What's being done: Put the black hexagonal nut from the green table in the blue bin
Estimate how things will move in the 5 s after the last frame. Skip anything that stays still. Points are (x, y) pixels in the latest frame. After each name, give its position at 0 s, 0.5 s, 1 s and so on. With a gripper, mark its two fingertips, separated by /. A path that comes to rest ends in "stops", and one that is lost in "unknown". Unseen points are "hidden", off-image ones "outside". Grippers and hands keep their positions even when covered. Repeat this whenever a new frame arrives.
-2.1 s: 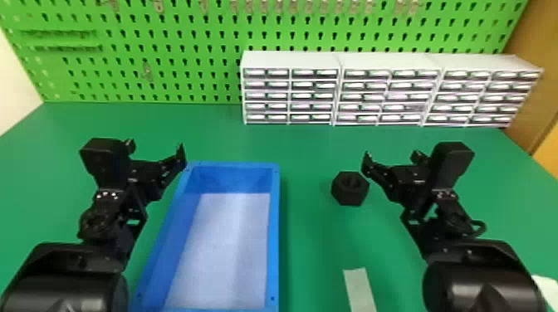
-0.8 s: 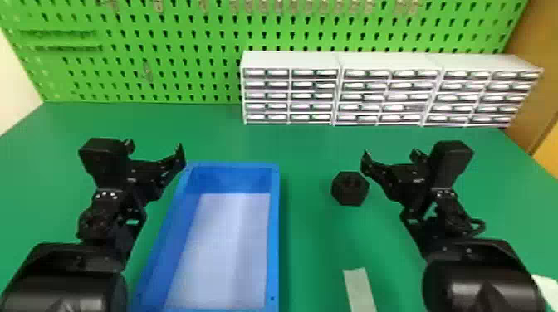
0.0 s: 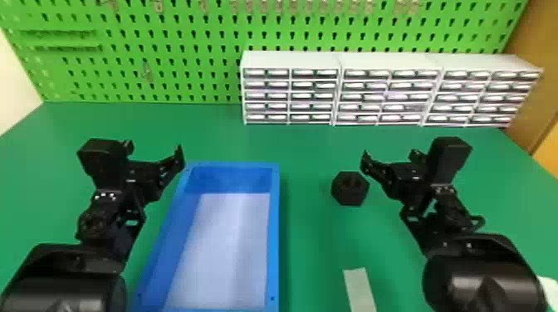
black hexagonal nut: (350, 188) (350, 188) (350, 188) (350, 188) (350, 188) (350, 188) (350, 188) (349, 189) (350, 189) (355, 186) (358, 177)
robot's right gripper: (366, 150)/(410, 150) (370, 140)/(413, 138) (359, 145)/(399, 140) (350, 162)/(387, 154) (354, 169)/(390, 160) (353, 177)/(388, 167) (354, 178)/(389, 169) (353, 180)/(388, 171) (354, 184)/(382, 176) (362, 182)/(370, 180) (362, 185)/(369, 183)

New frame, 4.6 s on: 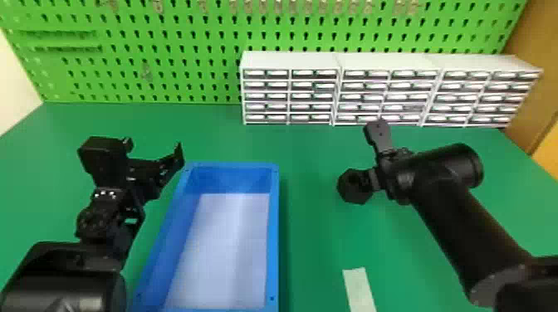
black hexagonal nut: (356, 186) (359, 175) (362, 165) (354, 154) (329, 143) (304, 131) (274, 138) (236, 171) (212, 207) (210, 230) (213, 237)
robot's right gripper: (363, 182)/(370, 180) (362, 185)/(369, 183) (368, 168)/(374, 166) (376, 139)/(383, 137) (375, 111)/(382, 108) (334, 103)/(341, 100) (275, 127)/(281, 124) (239, 155)/(245, 150) (214, 192)/(220, 187) (215, 217)/(220, 211) (221, 223)/(225, 216)

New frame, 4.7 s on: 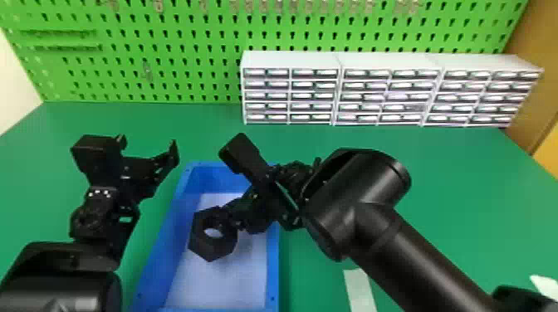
black hexagonal nut: (213, 234) (214, 239) (215, 243) (216, 248) stops
robot's right gripper: (217, 219)/(222, 213) (221, 222)/(226, 216) (220, 229)/(237, 206) (222, 226)/(247, 194) (232, 193)/(259, 166) (266, 145)/(296, 125) (311, 121)/(344, 108) (347, 119)/(384, 114) (361, 130)/(402, 128) (370, 140)/(413, 140) (371, 150)/(414, 149)

